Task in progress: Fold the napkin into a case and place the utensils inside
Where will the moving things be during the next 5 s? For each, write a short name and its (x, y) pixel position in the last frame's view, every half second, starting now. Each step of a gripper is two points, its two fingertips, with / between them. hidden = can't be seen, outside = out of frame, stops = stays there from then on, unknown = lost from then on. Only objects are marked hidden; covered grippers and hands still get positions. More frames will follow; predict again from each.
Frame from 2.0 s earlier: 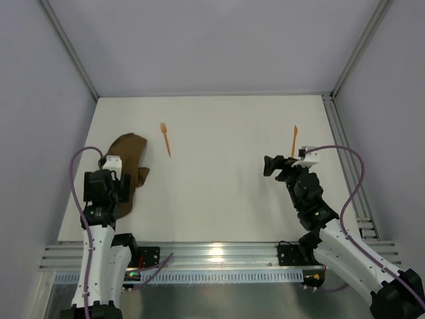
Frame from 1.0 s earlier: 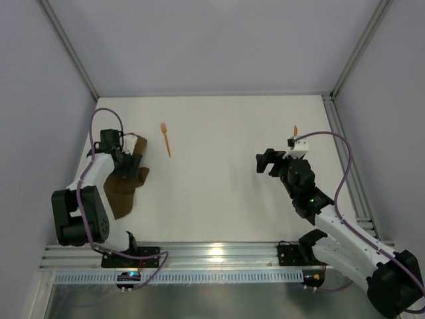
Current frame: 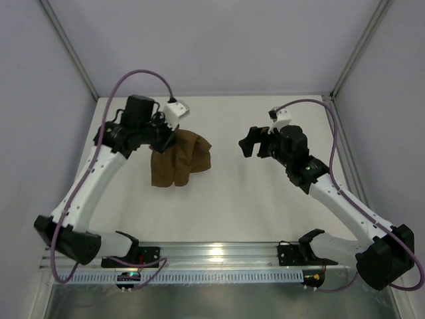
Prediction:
brown cloth napkin: (179, 156) (215, 159) (215, 158) (215, 158) (216, 156) (222, 154) (219, 150) (228, 105) (234, 89) (230, 139) (228, 158)
robot's left gripper: (175, 143)/(175, 143) (218, 147)/(228, 160) (186, 175)/(199, 187) (190, 177)/(201, 188) (202, 179)/(202, 179) (169, 143)/(169, 143) (138, 126)/(138, 126) (150, 66)/(150, 66) (159, 84)/(159, 84) (164, 167)/(164, 167) (161, 185)/(161, 185)
robot's right gripper: (241, 142)/(261, 139) (262, 151)/(284, 151) (234, 183)/(249, 181) (232, 182)/(237, 182) (239, 178)/(239, 178) (267, 145)/(267, 145) (295, 135)/(295, 135) (290, 43)/(290, 43) (300, 77)/(300, 77) (277, 180)/(277, 180) (278, 189)/(278, 190)

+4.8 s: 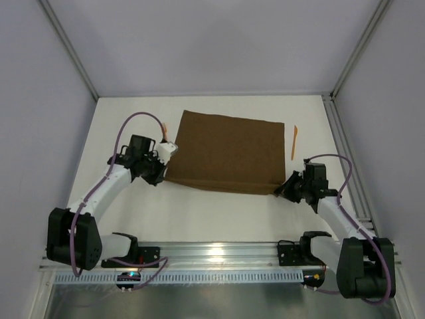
brown cloth napkin: (228, 154) (227, 164) (225, 170) (224, 171) (224, 171) (224, 171) (224, 170) (225, 166) stops
robot's left gripper: (162, 180)/(162, 180) (159, 188)/(159, 188) (151, 201)/(156, 215) (160, 146)/(164, 149) (165, 135)/(167, 136) (164, 135)/(165, 135) (157, 135)/(158, 135) (161, 119)/(166, 121) (166, 117)/(173, 119) (168, 110)/(177, 112) (169, 119)/(175, 120)
robot's right gripper: (276, 191)/(276, 191) (278, 195)/(284, 199) (284, 185)/(293, 193) (283, 138)/(291, 142) (273, 148)/(279, 149) (274, 151)/(280, 153) (270, 139)/(275, 141) (264, 128)/(270, 129) (269, 99)/(277, 101) (267, 112)/(275, 115) (267, 114)/(269, 115)

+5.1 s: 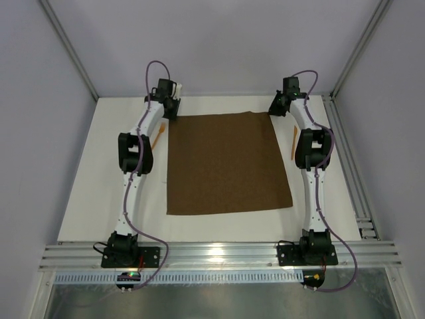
brown cloth napkin: (226, 165) (224, 164) (223, 164) (222, 166) (222, 167) (222, 167) (222, 167) (223, 168) (225, 178) (225, 186) (225, 189)
robot's left gripper: (170, 119)/(175, 120) (171, 117)/(171, 117) (169, 116)/(172, 117) (172, 125)/(175, 126) (163, 113)/(170, 115) (169, 119)/(172, 120) (172, 120)/(172, 120) (171, 119)/(171, 119) (167, 139)/(167, 139) (164, 171)/(164, 171) (166, 188)/(166, 188)
robot's right gripper: (267, 114)/(267, 115) (267, 115)/(267, 115) (267, 122)/(267, 122) (268, 123)/(268, 123) (267, 116)/(267, 116) (264, 119)/(264, 119) (265, 118)/(265, 118) (270, 114)/(270, 114) (279, 144)/(279, 144) (286, 174)/(286, 174) (286, 188)/(286, 188)

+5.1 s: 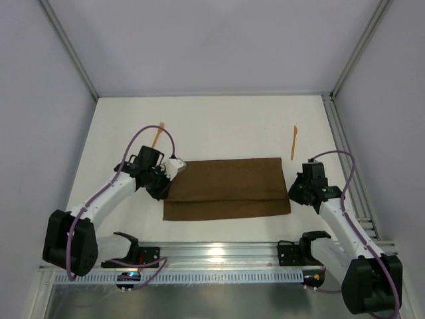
brown cloth napkin: (225, 190) (227, 192) (228, 194) (226, 195) (226, 194) (226, 194) (224, 184) (224, 173) stops
robot's left gripper: (167, 196)/(167, 196) (168, 198)/(168, 198) (170, 203)/(170, 203) (169, 209)/(169, 210) (168, 214)/(170, 218) (174, 192)/(176, 202) (174, 172)/(178, 177) (173, 164)/(178, 170) (163, 191)/(166, 198) (163, 191)/(166, 198) (163, 186)/(167, 193)
robot's right gripper: (288, 195)/(288, 195) (293, 195)/(293, 195) (295, 199)/(295, 199) (294, 198)/(298, 202) (287, 201)/(292, 205) (281, 188)/(286, 191) (274, 173)/(279, 175) (279, 169)/(284, 172) (280, 189)/(285, 191) stops

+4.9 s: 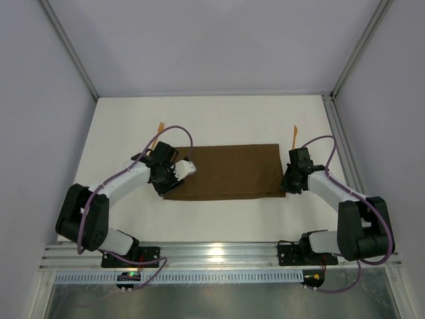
robot's left gripper: (164, 186)/(167, 194) (163, 188)/(166, 196) (165, 196)/(167, 203) (166, 195)/(167, 200) (165, 197)/(167, 202) (166, 199)/(166, 200) (168, 191)/(168, 191) (165, 185)/(165, 185) (165, 202)/(165, 202) (166, 198)/(166, 198) (166, 203)/(166, 206)
robot's right gripper: (283, 190)/(283, 190) (283, 188)/(283, 188) (283, 188)/(283, 188) (283, 188)/(283, 188) (283, 188)/(283, 188) (283, 188)/(283, 188) (284, 182)/(284, 182) (288, 186)/(288, 186) (287, 199)/(287, 199) stops

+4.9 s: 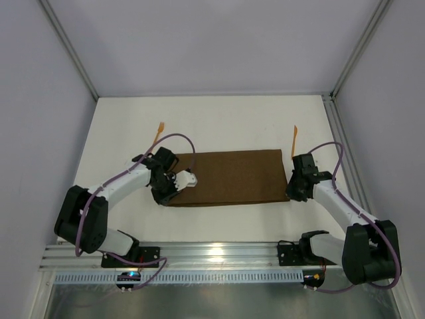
robot's left gripper: (166, 204)/(166, 205) (164, 204)/(166, 211) (170, 192)/(171, 193) (185, 154)/(186, 155) (183, 156)/(184, 156) (184, 154)/(184, 155) (185, 153)/(187, 154) (189, 151)/(190, 152) (183, 152)/(185, 153) (180, 151)/(181, 152) (179, 151)/(181, 151)
robot's right gripper: (288, 197)/(289, 197) (288, 191)/(294, 194) (278, 189)/(278, 189) (252, 145)/(252, 145) (235, 152)/(235, 152) (257, 146)/(257, 146) (259, 143)/(259, 143) (210, 150)/(210, 150) (216, 152)/(216, 152) (246, 149)/(246, 149) (265, 148)/(265, 148)

